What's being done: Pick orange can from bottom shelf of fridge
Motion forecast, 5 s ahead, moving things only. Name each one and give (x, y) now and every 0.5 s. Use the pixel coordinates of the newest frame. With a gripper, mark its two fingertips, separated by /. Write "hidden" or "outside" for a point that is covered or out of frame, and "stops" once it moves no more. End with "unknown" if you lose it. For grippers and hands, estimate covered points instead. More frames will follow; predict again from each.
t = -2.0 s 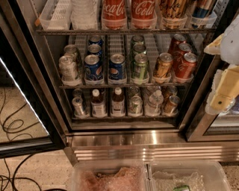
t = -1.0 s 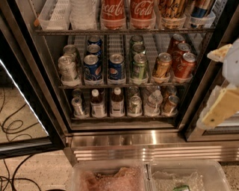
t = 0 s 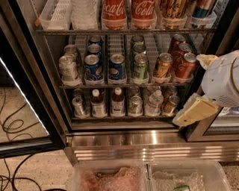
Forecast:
robot gripper: (196, 57)/(174, 123) (198, 65)/(173, 128) (199, 72)/(172, 133) (197, 80)/(170, 138) (195, 88)/(168, 143) (192, 98)/(166, 149) (187, 110)/(162, 157) (186, 109)/(160, 155) (185, 108)/(159, 150) (185, 106)/(160, 147) (184, 104)/(159, 144)

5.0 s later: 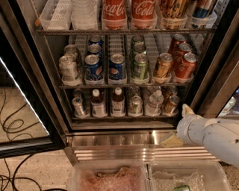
robot gripper: (184, 104)/(159, 144) (183, 103)/(158, 140) (181, 101)/(156, 136) (181, 101)/(156, 135) (182, 101)/(157, 136) (183, 101)/(160, 136) (181, 101)/(159, 136) (182, 100)/(159, 134) (182, 99)/(159, 132) (181, 98)/(160, 131) (179, 98)/(159, 131)

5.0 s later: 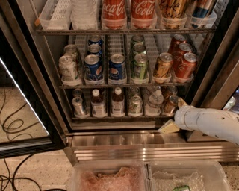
robot gripper: (179, 98)/(159, 131) (180, 99)/(159, 130) (182, 101)/(159, 128) (182, 104)/(160, 130) (182, 105)/(160, 130) (182, 105)/(159, 130) (183, 105)/(159, 130) (182, 104)/(158, 130) (181, 104)/(158, 131) (179, 103)/(155, 131) (177, 102)/(153, 130)

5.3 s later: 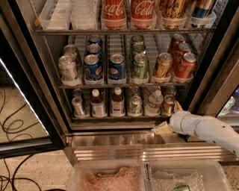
robot gripper: (176, 101)/(151, 130) (176, 103)/(151, 131) (176, 103)/(151, 131) (178, 104)/(153, 130) (182, 103)/(156, 129) (181, 104)/(155, 130) (180, 103)/(153, 130) (179, 102)/(153, 129) (178, 101)/(152, 129) (179, 102)/(152, 128) (181, 105)/(154, 126)

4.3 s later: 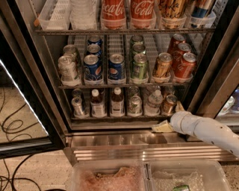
robot gripper: (178, 101)/(152, 128) (180, 104)/(154, 127) (181, 104)/(154, 126) (179, 102)/(152, 126) (179, 100)/(151, 124) (180, 99)/(152, 122) (180, 99)/(152, 121) (180, 98)/(152, 121) (180, 97)/(152, 120) (179, 98)/(157, 114) (177, 98)/(162, 107)

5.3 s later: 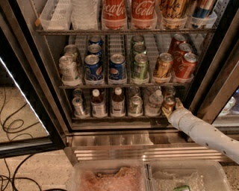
orange can: (169, 104) (169, 104) (169, 104) (168, 104) (168, 102) (167, 101) (167, 100) (167, 99) (168, 99) (169, 100) (170, 101)
robot gripper: (177, 98)/(162, 108) (178, 98)/(163, 108) (178, 98)/(163, 107) (177, 97)/(162, 106) (176, 96)/(162, 105) (175, 96)/(161, 103) (175, 95)/(161, 103) (175, 94)/(161, 102) (176, 95)/(162, 102) (177, 96)/(164, 102) (178, 95)/(165, 101)

